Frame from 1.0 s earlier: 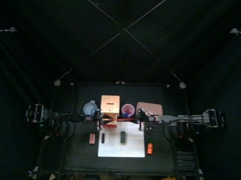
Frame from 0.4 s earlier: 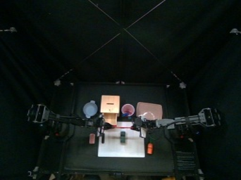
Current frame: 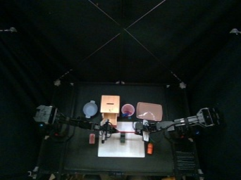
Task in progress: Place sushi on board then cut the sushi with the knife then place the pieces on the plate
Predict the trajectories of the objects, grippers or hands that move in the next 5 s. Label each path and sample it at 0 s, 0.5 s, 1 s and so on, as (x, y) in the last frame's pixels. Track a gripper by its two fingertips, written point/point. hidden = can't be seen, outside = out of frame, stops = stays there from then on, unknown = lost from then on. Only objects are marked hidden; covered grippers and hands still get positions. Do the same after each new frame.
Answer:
robot's left gripper: (117, 132)/(117, 134) (118, 134)/(117, 136) (118, 134)/(117, 136) (118, 135)/(117, 137) (117, 135)/(117, 136) (117, 134)/(116, 136) (117, 135)/(116, 136) (117, 135)/(116, 137) (116, 136)/(116, 137) (117, 136)/(116, 138) (116, 139)/(116, 140)

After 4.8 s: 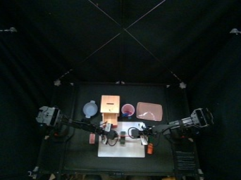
red knife: (125, 136) (125, 137) (125, 138) (125, 139) (125, 139) (125, 141) stops
robot's left gripper: (116, 138)/(116, 140) (116, 139)/(116, 141) (116, 140)/(115, 141) (115, 139)/(115, 141) (115, 140)/(115, 141) (115, 143)/(114, 144) stops
robot's right gripper: (136, 138)/(136, 137) (136, 140)/(136, 139) (136, 141)/(136, 140) (135, 142)/(135, 141) (135, 142)/(135, 141) (135, 145)/(135, 143) stops

